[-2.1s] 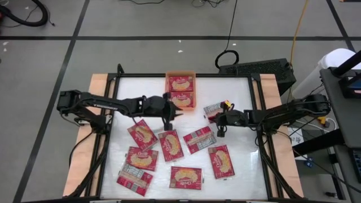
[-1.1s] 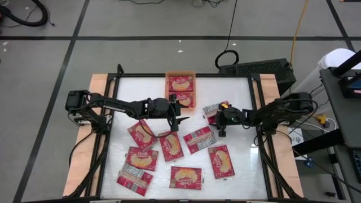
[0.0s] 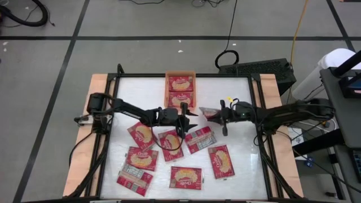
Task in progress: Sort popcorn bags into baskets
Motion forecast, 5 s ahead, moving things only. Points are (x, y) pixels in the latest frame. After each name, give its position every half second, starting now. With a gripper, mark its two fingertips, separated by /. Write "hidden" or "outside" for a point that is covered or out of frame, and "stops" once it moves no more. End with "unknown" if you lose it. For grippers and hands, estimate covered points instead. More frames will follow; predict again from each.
red popcorn bag: (212, 114) (208, 117) (202, 116) (192, 107) (182, 98) (174, 89) (175, 83) (176, 76) (180, 70) (181, 71) (181, 77)
robot's left gripper: (198, 116)/(198, 124) (203, 110)/(201, 119) (199, 114)/(199, 115) (177, 98)/(177, 98) (165, 93)/(165, 94) (160, 94)/(160, 94) (159, 93)/(159, 93) (156, 87)/(160, 93) (157, 93)/(161, 101) stops
robot's right gripper: (207, 119)/(207, 119) (207, 121)/(207, 121) (205, 117)/(205, 117) (210, 101)/(211, 97) (200, 99)/(201, 95) (186, 95)/(187, 88) (183, 88)/(183, 86) (186, 79)/(186, 79) (192, 63)/(192, 63) (187, 72)/(187, 72) (188, 73)/(188, 73)

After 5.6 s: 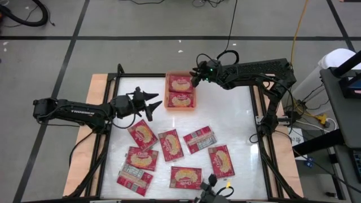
red popcorn bag: (143, 135) (143, 135) (143, 135) (143, 135) (143, 135) (143, 135) (143, 135) (144, 134) (151, 131) stops
robot's left gripper: (159, 95)/(162, 101) (159, 95)/(162, 102) (159, 95)/(162, 102) (159, 99)/(162, 105) (149, 115)/(153, 120) (144, 136)/(148, 138) (134, 146)/(139, 148) (136, 142)/(141, 143) (142, 132)/(142, 132) (144, 126)/(144, 126) (139, 130)/(142, 132)
robot's right gripper: (188, 73)/(191, 70) (182, 87)/(183, 85) (185, 84)/(186, 83) (181, 80)/(182, 79) (180, 105)/(180, 103) (187, 114)/(187, 112) (187, 114)/(187, 112) (186, 113)/(186, 112) (185, 113)/(185, 111) (181, 114)/(181, 111) (171, 119)/(171, 115)

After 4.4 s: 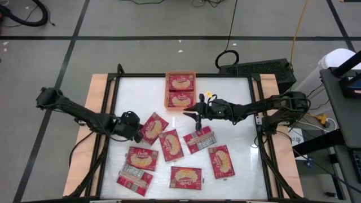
red popcorn bag: (153, 129) (153, 129) (154, 129) (158, 127) (162, 119) (165, 111) (168, 103) (170, 94) (175, 94) (178, 93) (178, 92)
robot's left gripper: (143, 126)/(143, 126) (140, 129)/(141, 131) (143, 132)/(147, 135) (147, 131)/(147, 131) (150, 118)/(150, 118) (154, 109)/(154, 109) (152, 94)/(155, 100) (156, 91)/(159, 99) (163, 90)/(163, 96) (167, 87)/(167, 88) (171, 89)/(171, 89)
robot's right gripper: (183, 113)/(183, 110) (171, 119)/(171, 115) (171, 119)/(171, 114) (169, 118)/(169, 114) (171, 113)/(172, 106) (170, 113)/(171, 106) (174, 99)/(174, 99) (177, 91)/(177, 91) (179, 95)/(179, 94) (187, 93)/(188, 89) (202, 92)/(206, 85)

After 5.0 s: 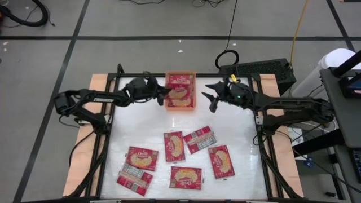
red popcorn bag: (178, 92) (178, 95) (178, 98) (179, 99) stops
robot's left gripper: (171, 89)/(171, 89) (171, 91)/(173, 92) (167, 89)/(170, 90) (161, 84)/(163, 86) (167, 90)/(169, 94) (171, 95)/(171, 99) (171, 92)/(171, 96) (166, 119)/(165, 123) (161, 131)/(165, 138) (168, 133)/(172, 138) (173, 129)/(173, 129)
robot's right gripper: (202, 92)/(206, 85) (206, 94)/(210, 88) (206, 94)/(210, 88) (206, 96)/(209, 90) (198, 99)/(201, 94) (197, 99)/(200, 93) (197, 100)/(199, 94) (195, 117)/(196, 111) (195, 124)/(196, 118) (195, 124)/(196, 117) (191, 123)/(192, 117)

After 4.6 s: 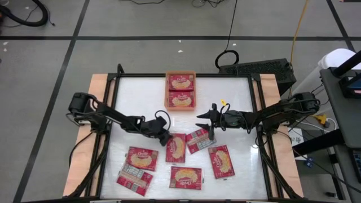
red popcorn bag: (175, 148) (175, 139) (175, 129) (176, 119) (177, 109) (174, 90) (171, 80) (171, 83) (177, 95) (190, 117) (196, 129)
robot's left gripper: (169, 133)/(172, 138) (174, 126)/(174, 126) (170, 116)/(170, 116) (170, 116)/(170, 116) (164, 104)/(166, 108) (154, 104)/(156, 109) (155, 109)/(157, 113) (158, 99)/(160, 103) (165, 100)/(166, 110) (175, 105)/(176, 112) (174, 121)/(174, 124)
robot's right gripper: (195, 124)/(196, 117) (189, 122)/(191, 115) (181, 119)/(183, 111) (178, 121)/(179, 116) (182, 115)/(182, 115) (178, 85)/(178, 85) (179, 62)/(179, 62) (174, 71)/(174, 71) (176, 73)/(176, 73) (174, 89)/(174, 89) (196, 125)/(197, 124)

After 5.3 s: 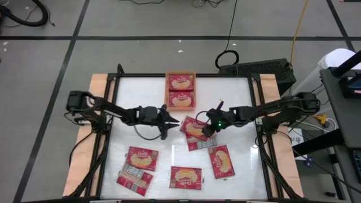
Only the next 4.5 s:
red popcorn bag: (196, 129) (196, 128) (196, 128) (195, 128) (193, 121) (190, 95) (180, 76) stops
robot's left gripper: (179, 123)/(179, 126) (182, 124)/(182, 127) (181, 125)/(182, 128) (182, 125)/(182, 128) (176, 120)/(176, 123) (165, 116)/(165, 119) (164, 120)/(165, 123) stops
robot's right gripper: (201, 131)/(205, 129) (208, 133)/(213, 131) (204, 128)/(208, 126) (202, 127)/(203, 126) (200, 119)/(200, 119) (200, 93)/(200, 93) (189, 71)/(189, 71) (187, 71)/(187, 71) stops

